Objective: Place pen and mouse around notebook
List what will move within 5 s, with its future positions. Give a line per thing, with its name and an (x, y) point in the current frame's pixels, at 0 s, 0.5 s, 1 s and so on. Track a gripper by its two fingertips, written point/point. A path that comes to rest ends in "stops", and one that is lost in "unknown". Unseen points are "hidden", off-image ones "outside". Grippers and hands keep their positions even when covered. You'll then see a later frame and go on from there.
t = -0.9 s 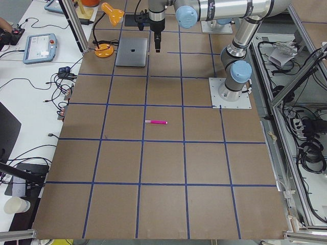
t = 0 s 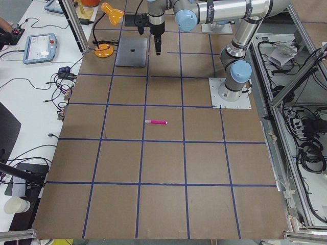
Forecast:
pink pen: (156, 122) (156, 122) (156, 122) (156, 122) (156, 122) (156, 122) (156, 122) (156, 120) (148, 107) (145, 92) (144, 77)
white computer mouse: hidden hidden (161, 6) (161, 6) (161, 6) (161, 6) (161, 5) (158, 0) (142, 7) hidden hidden
right gripper: (158, 55)/(158, 52) (158, 81)/(158, 77) (157, 106)/(157, 102) (156, 118)/(156, 112) (154, 127)/(154, 121) (154, 126)/(154, 121) (154, 124)/(154, 121) (153, 123)/(153, 120) (147, 109)/(146, 107) (144, 94)/(144, 92) (144, 78)/(143, 76)
left gripper: outside outside (155, 5)/(156, 1) (156, 6)/(157, 2) (158, 8)/(159, 4) (159, 7)/(159, 4) (159, 7)/(160, 3) (157, 2)/(158, 0) (142, 10)/(142, 6) (137, 16)/(136, 11) (136, 20)/(135, 15)

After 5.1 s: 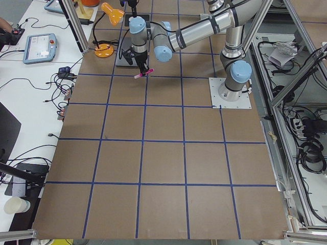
pink pen: (144, 73) (150, 62) (156, 52) (157, 51) stops
right gripper: (144, 75)/(143, 73) (151, 63)/(149, 62) (157, 53)/(155, 52) (158, 52)/(156, 52) (159, 52)/(157, 52) (160, 52)/(157, 52) (159, 53)/(155, 52) (154, 54)/(151, 52) (149, 54)/(146, 52) (147, 54)/(145, 51) (150, 53)/(149, 50)
left gripper: (135, 20)/(135, 16) (136, 14)/(135, 10) (136, 9)/(135, 5) outside outside outside outside outside outside outside outside

